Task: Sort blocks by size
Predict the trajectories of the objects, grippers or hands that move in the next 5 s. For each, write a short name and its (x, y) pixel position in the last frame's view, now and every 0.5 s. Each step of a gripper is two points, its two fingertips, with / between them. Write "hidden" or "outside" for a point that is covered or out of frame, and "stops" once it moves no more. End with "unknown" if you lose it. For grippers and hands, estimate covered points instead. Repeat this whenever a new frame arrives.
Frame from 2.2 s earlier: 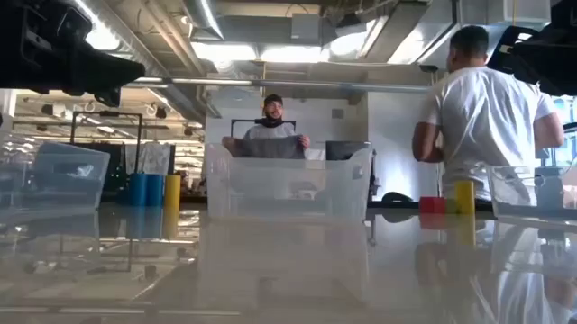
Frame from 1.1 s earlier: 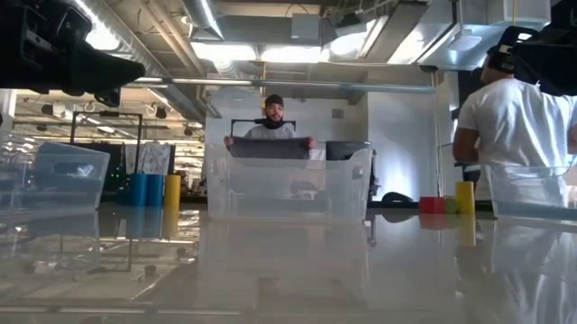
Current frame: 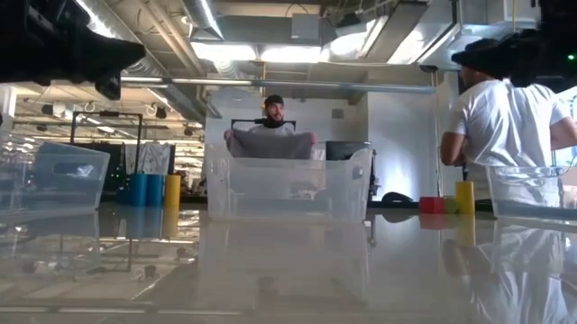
red block: (432, 205) (432, 205) (432, 205) (432, 205) (432, 205) (432, 205) (432, 204) (432, 204) (432, 204) (431, 192) (431, 158)
robot's left gripper: (144, 51)/(143, 51) (151, 59)/(150, 58) (151, 59)/(151, 59) (151, 59)/(151, 59) (151, 59)/(151, 59) (151, 63)/(151, 63) stops
robot's right gripper: (450, 60)/(450, 60) (457, 62)/(458, 61) (422, 101)/(422, 100) (411, 156)/(411, 156) (423, 184)/(419, 180) (430, 197)/(425, 193) (432, 198)/(422, 193) (435, 205)/(425, 200) (448, 213)/(435, 208) (445, 212)/(436, 208) (434, 163)/(427, 161)

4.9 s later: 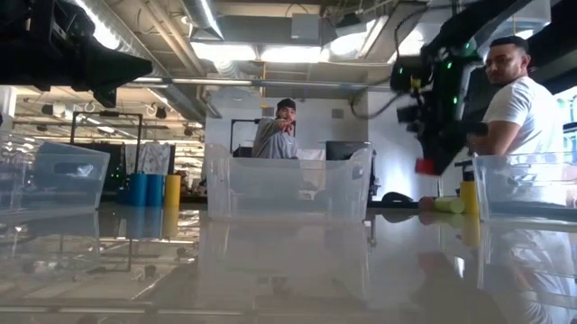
red block: (427, 167) (457, 134) (506, 138) (547, 171) (557, 210) (557, 210) hidden hidden hidden hidden hidden
robot's right gripper: (434, 173)/(427, 171) (465, 137)/(455, 138) (543, 153)/(526, 155) (564, 166)/(542, 169) (503, 123)/(483, 127) (451, 163)/(441, 160) (497, 192)/(479, 189) (445, 146)/(433, 144) (420, 154)/(419, 149) (427, 190)/(428, 184) (432, 196)/(433, 191)

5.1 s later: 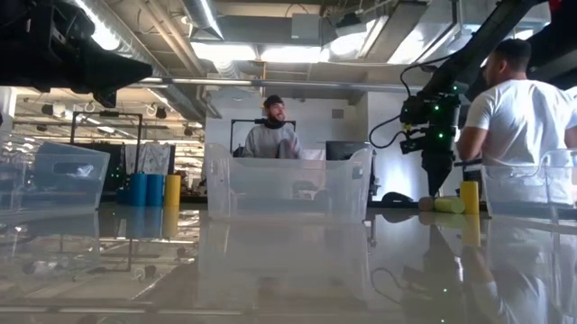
green block: hidden hidden hidden hidden (464, 122) (501, 143) (531, 187) (535, 208) stops
tan wooden cylinder: (428, 203) (424, 204) (420, 204) stops
robot's right gripper: (431, 196)/(432, 191) (432, 206)/(433, 201) (429, 204)/(430, 202) (431, 190)/(431, 188) (447, 136)/(444, 136) (504, 137)/(495, 139) (540, 171)/(527, 171) (511, 140)/(495, 144) (458, 124)/(451, 122) (447, 141)/(444, 137) (444, 159)/(443, 153)

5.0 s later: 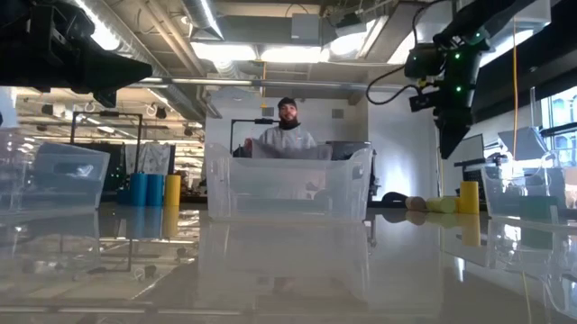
yellow block: (460, 205) (460, 205) (460, 205) (460, 205) (460, 205) (460, 205) (460, 205) (459, 205) (457, 205) (453, 204) (457, 178)
robot's right gripper: (444, 159)/(443, 153) (449, 169)/(450, 164) (448, 178)/(448, 173) (450, 190)/(450, 186) (446, 191)/(447, 187) (446, 194)/(448, 190) (446, 195)/(449, 191) (452, 201)/(456, 198) (452, 206)/(455, 203) (449, 205)/(451, 203) (456, 177)/(457, 175)

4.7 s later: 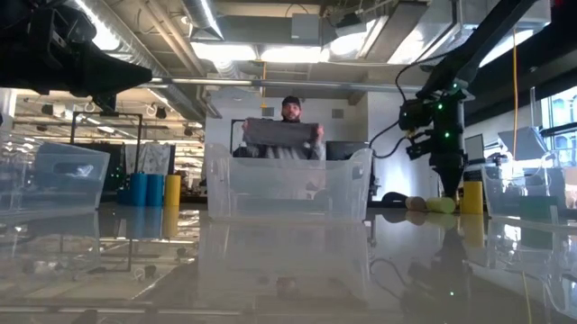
yellow block: (453, 198) (460, 165) (472, 147) (486, 140) (496, 136) (505, 132) (529, 152) (545, 173) (557, 196) (565, 211) (565, 211)
robot's right gripper: (450, 199)/(451, 196) (459, 163)/(460, 162) (474, 146)/(473, 146) (490, 140)/(486, 142) (504, 134)/(498, 137) (511, 131)/(504, 133) (539, 151)/(529, 151) (558, 176)/(546, 174) (551, 162)/(530, 161) (465, 116)/(457, 111) (443, 150)/(440, 143)

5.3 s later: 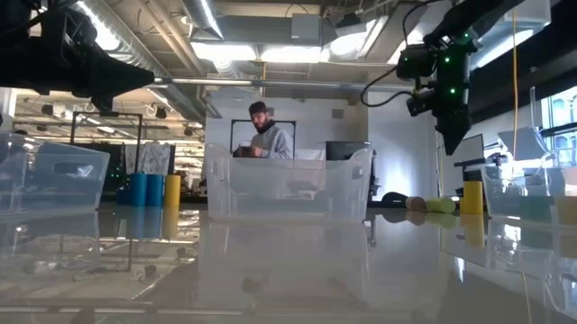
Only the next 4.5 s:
yellow block: (468, 205) (468, 205) (468, 205) (468, 205) (468, 205) (470, 205) (474, 205) (478, 205) (479, 204) (463, 181)
yellow cylinder: (473, 197) (473, 197) (473, 197) (475, 198) (477, 198) (479, 198) (482, 198) (484, 198) stops
robot's right gripper: (448, 154)/(446, 144) (452, 174)/(453, 169) (463, 187)/(461, 184) (470, 196)/(466, 193) (467, 203)/(465, 199) (466, 202)/(465, 200) (461, 207)/(458, 206) (480, 213)/(473, 211) (485, 213)/(479, 212) (452, 185)/(448, 184)

